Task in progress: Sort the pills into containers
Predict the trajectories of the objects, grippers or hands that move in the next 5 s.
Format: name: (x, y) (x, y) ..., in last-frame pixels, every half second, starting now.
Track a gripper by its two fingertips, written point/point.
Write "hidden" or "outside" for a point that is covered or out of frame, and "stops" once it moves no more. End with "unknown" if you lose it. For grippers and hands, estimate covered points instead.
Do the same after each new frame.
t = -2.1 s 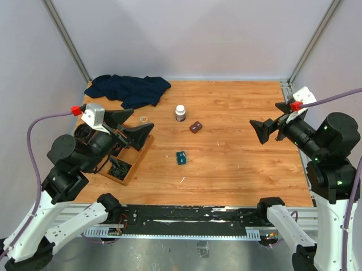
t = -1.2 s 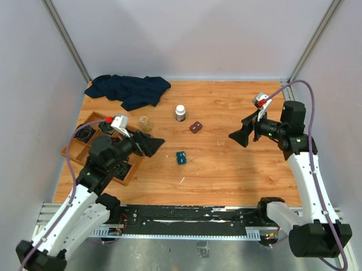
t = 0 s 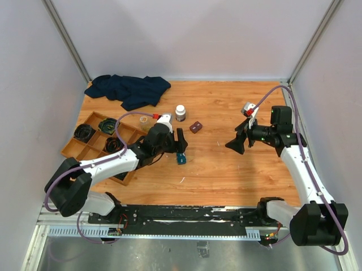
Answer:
teal pill box: (181, 158) (181, 158) (181, 158) (181, 158) (184, 162) (187, 164) (191, 163) (199, 160) stops
robot's left gripper: (172, 142)/(187, 143) (170, 148)/(185, 150) (174, 143)/(176, 144) (177, 149)/(179, 149) (179, 158)/(181, 159) (177, 169)/(179, 170) (182, 166)/(184, 166) (198, 150)/(201, 151) (179, 151)/(191, 158) (165, 154)/(175, 169) (163, 153)/(173, 167)
robot's right gripper: (226, 145)/(235, 130) (226, 143)/(236, 128) (227, 143)/(236, 127) (226, 143)/(236, 127) (224, 145)/(232, 129) (212, 157)/(217, 141) (207, 157)/(213, 148) (216, 148)/(220, 142) (217, 172)/(212, 151) (211, 170)/(203, 152) (209, 168)/(203, 150)

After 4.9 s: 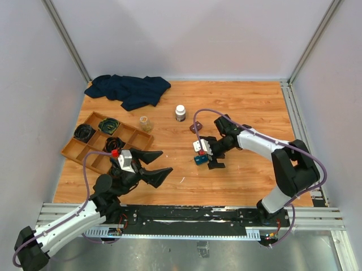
robot's left gripper: (163, 152)/(172, 167) (166, 155)/(175, 169) (166, 155)/(176, 168) (170, 160)/(178, 167) (173, 159)/(177, 161) (178, 156)/(182, 156) (181, 158)/(186, 158) (185, 159)/(189, 158) (196, 159)/(201, 157) (201, 157)/(203, 156) (201, 158)/(203, 157)
robot's right gripper: (209, 169)/(203, 150) (207, 168)/(201, 152) (205, 163)/(202, 156) (205, 160)/(202, 152) (207, 161)/(205, 152) stops

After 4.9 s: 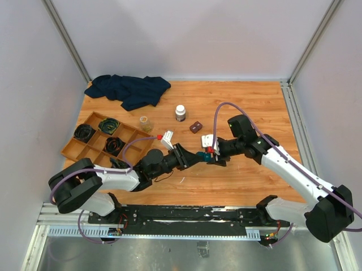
teal pill box: (204, 156) (202, 159) (202, 161) (200, 168) (200, 169) (200, 169) (197, 168) (197, 168) (199, 168) stops
robot's left gripper: (201, 158)/(203, 157) (199, 161)/(201, 161) (199, 164)/(202, 164) (196, 170)/(199, 170) (197, 172)/(199, 172) (194, 171)/(199, 169) (187, 169)/(194, 168) (189, 167)/(189, 167) (193, 171)/(193, 171) (184, 161)/(190, 162) (161, 128)/(179, 134)
robot's right gripper: (207, 163)/(206, 150) (208, 159)/(208, 146) (208, 151)/(209, 141) (208, 156)/(210, 141) (209, 159)/(211, 143) (210, 160)/(211, 144) (210, 160)/(211, 144) (210, 160)/(211, 143) (210, 159)/(212, 143) (211, 156)/(212, 139) (212, 149)/(212, 127)

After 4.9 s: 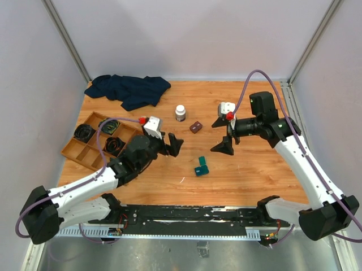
clear bottle of yellow pills: (145, 124) (145, 124) (145, 124) (145, 124) (147, 123) (168, 123) (195, 146) (205, 147) stops
robot's left gripper: (165, 133)/(183, 140) (149, 115)/(167, 116) (139, 113)/(155, 113) (137, 117)/(151, 118) (141, 119)/(149, 120) (155, 112)/(163, 113) (184, 143)/(189, 145) (194, 143)/(198, 144) (197, 145)/(201, 145) stops
robot's right gripper: (211, 149)/(212, 127) (220, 148)/(223, 130) (220, 147)/(224, 129) (220, 147)/(224, 129) (220, 147)/(224, 129) (220, 154)/(221, 133) (220, 161)/(217, 137) (206, 159)/(204, 138) (200, 156)/(200, 140) stops

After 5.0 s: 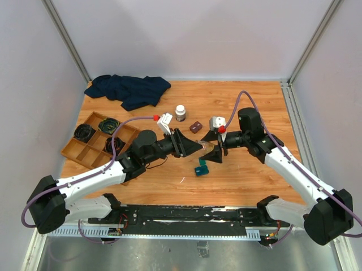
clear bottle of yellow pills: (208, 147) (208, 147) (208, 147) (211, 148) (214, 151) (216, 154) (216, 155) (216, 155) (216, 153) (215, 149) (215, 149)
robot's left gripper: (197, 145)/(202, 145) (197, 144)/(202, 145) (197, 145)/(202, 145) (189, 138)/(196, 143) (188, 143)/(193, 169) (206, 139)/(207, 164) (209, 146)/(209, 164) (210, 150)/(210, 161) (210, 148)/(212, 155) (204, 148)/(208, 150) (192, 142)/(199, 153)
robot's right gripper: (200, 158)/(200, 142) (200, 158)/(200, 142) (201, 156)/(201, 144) (206, 158)/(205, 146) (210, 161)/(208, 150) (211, 164)/(208, 152) (211, 164)/(208, 153) (211, 165)/(208, 153) (211, 164)/(209, 153) (210, 159)/(208, 148) (211, 158)/(210, 146)

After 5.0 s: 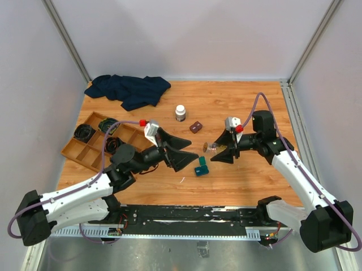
robot's left gripper: (191, 142)/(198, 154) (195, 142)/(199, 169) (210, 146)/(210, 163) (210, 149)/(210, 160) (210, 147)/(214, 151) (208, 146)/(216, 147) (197, 143)/(206, 153) (202, 142)/(206, 167) (212, 141)/(213, 160) (212, 148)/(212, 158) (211, 148)/(215, 154)

